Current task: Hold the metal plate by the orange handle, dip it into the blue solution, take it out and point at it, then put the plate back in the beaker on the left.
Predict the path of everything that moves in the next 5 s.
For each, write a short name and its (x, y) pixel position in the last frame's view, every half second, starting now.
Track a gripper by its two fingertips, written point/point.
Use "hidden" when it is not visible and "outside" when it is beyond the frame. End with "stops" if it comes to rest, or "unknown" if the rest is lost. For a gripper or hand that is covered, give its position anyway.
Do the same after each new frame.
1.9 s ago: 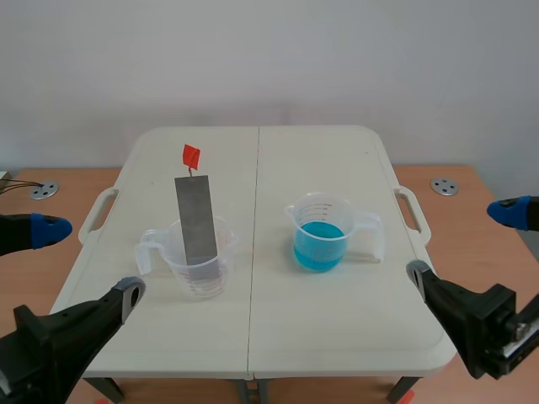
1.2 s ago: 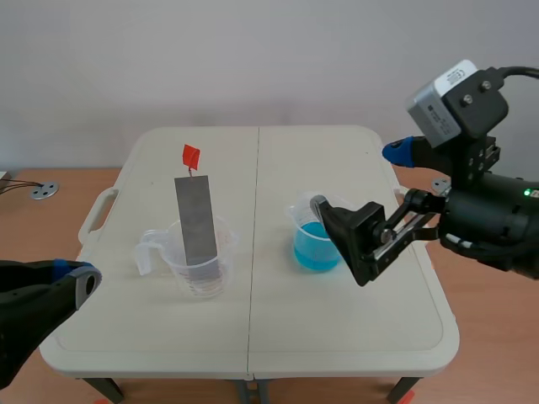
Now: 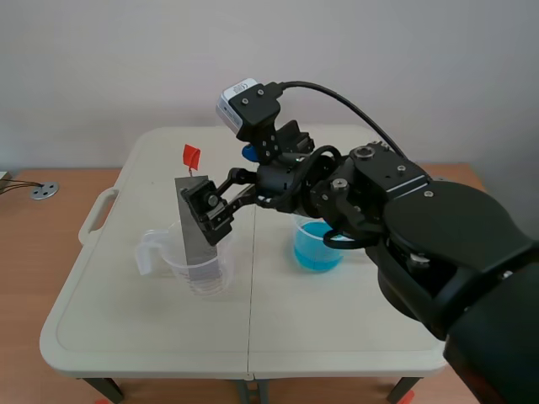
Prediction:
metal plate with orange handle: (197, 220) (197, 220) (197, 220) (197, 220) (194, 223) (186, 222) (188, 222) (181, 205) (179, 184) (185, 159) (212, 133)
robot's right gripper: (189, 189)/(246, 154) (167, 176)/(224, 142) (161, 175)/(206, 146) (171, 169)/(194, 154) (174, 167)/(179, 164) (147, 176)/(148, 175) (173, 174)/(175, 173) (169, 146)/(170, 145) (161, 129)/(163, 128) (165, 92)/(166, 91) (186, 48)/(188, 46)

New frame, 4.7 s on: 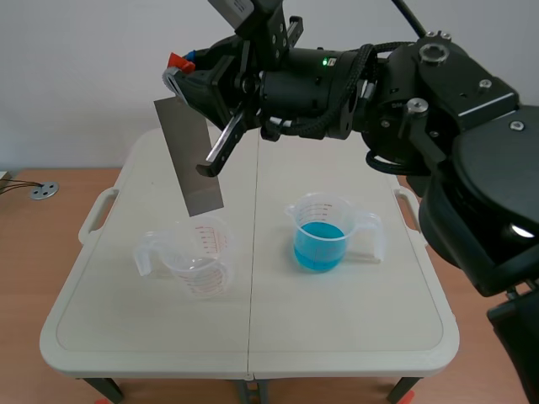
metal plate with orange handle: (189, 149) (230, 124) (275, 103) (317, 100) (325, 102) (328, 104) (329, 104) (329, 104) (329, 105) (329, 106) (328, 115)
robot's left gripper: outside outside outside (27, 277)/(27, 277) (108, 189)/(108, 189) (198, 172)/(198, 172) (266, 172)/(266, 172) (276, 174)/(276, 174) (275, 174)/(275, 174) (208, 189)/(208, 189) (112, 239)/(112, 239)
robot's right gripper: (173, 76)/(174, 74) (211, 19)/(212, 18) (283, 15)/(284, 14) (334, 19)/(335, 17) (336, 20)/(338, 19) (337, 21)/(338, 20) (337, 21)/(338, 20) (337, 21)/(338, 20) (337, 21)/(338, 20) (337, 25)/(339, 23) (338, 32)/(339, 31)

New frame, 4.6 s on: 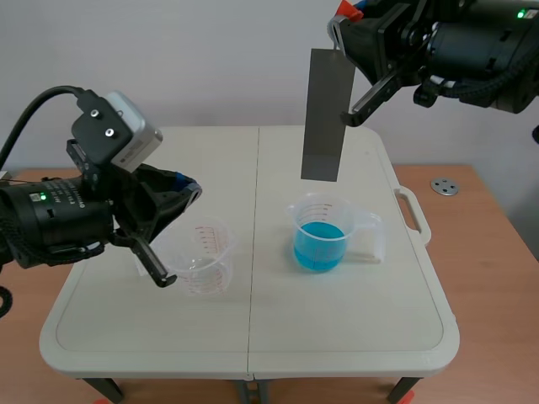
metal plate with orange handle: (328, 106) (328, 118) (326, 146) (330, 185) (330, 207) (328, 213) (326, 214) (325, 214) (325, 214) (327, 212) (329, 210)
robot's left gripper: (192, 189)/(192, 189) (89, 254)/(89, 254) outside outside outside outside stops
robot's right gripper: (337, 25)/(339, 24) (338, 43)/(339, 41) (338, 80)/(339, 79) (339, 126)/(341, 125) (338, 161)/(340, 160) (337, 169)/(338, 168) (332, 172)/(334, 171) stops

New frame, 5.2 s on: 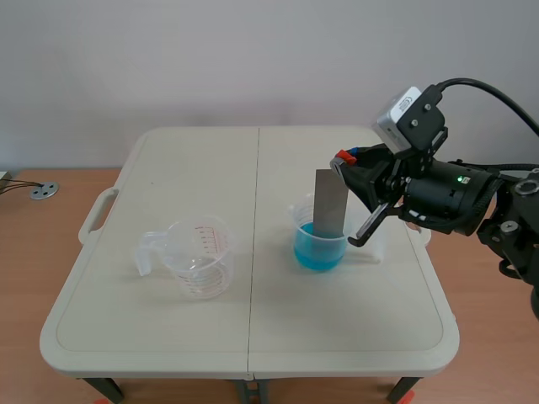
metal plate with orange handle: (330, 210) (337, 181) (338, 153) (335, 125) (332, 98) stops
robot's left gripper: outside (21, 348)/(21, 348) (31, 309)/(31, 309) (69, 237)/(69, 237) (156, 168)/(156, 168) (227, 169)/(227, 169) (282, 157)/(282, 157) (288, 160)/(288, 160) (272, 163)/(272, 163) (172, 173)/(172, 173) (84, 235)/(84, 235)
robot's right gripper: (338, 161)/(339, 160) (346, 132)/(347, 131) (352, 96)/(354, 95) (348, 56)/(349, 54) (345, 24)/(346, 21) (344, 17)/(346, 15) stops

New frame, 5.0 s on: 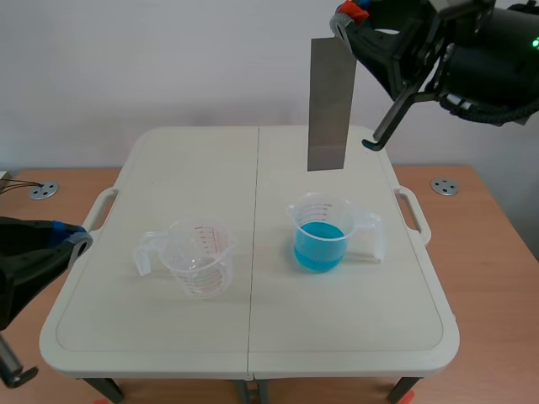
metal plate with orange handle: (331, 96) (283, 92) (200, 97) (170, 133) (167, 162) (177, 177) (181, 197) (185, 215) (193, 227) (200, 232) (206, 226)
robot's left gripper: (84, 235)/(84, 235) (20, 270)/(20, 270) (9, 280)/(9, 280) (9, 281)/(9, 281) (9, 283)/(9, 283) outside outside outside outside outside outside
robot's right gripper: (340, 19)/(342, 16) (284, 10)/(285, 8) (194, 5)/(196, 2) (144, 45)/(145, 43) (135, 90)/(136, 88) (147, 115)/(148, 113) (153, 124)/(154, 122) (171, 155)/(172, 154) (187, 177)/(188, 176) (193, 187)/(194, 186) (193, 189)/(200, 179)

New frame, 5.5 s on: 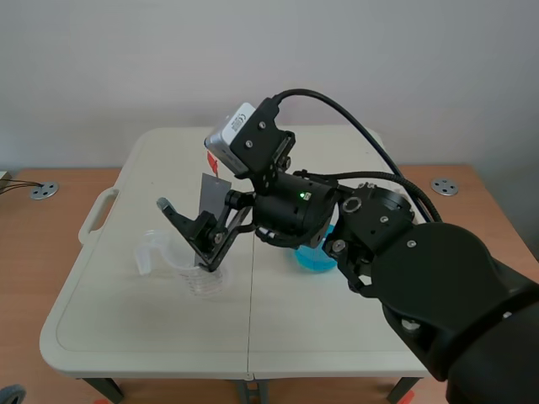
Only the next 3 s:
robot's left gripper: outside/(12, 383) outside/(19, 360) outside/(58, 256) (72, 183)/(137, 228) (83, 167)/(152, 202) (103, 184)/(171, 218) (103, 184)/(171, 218)
robot's right gripper: (166, 198)/(211, 145) (204, 161)/(260, 110) (333, 181)/(391, 132) (360, 212)/(424, 152) (380, 231)/(445, 171) stops

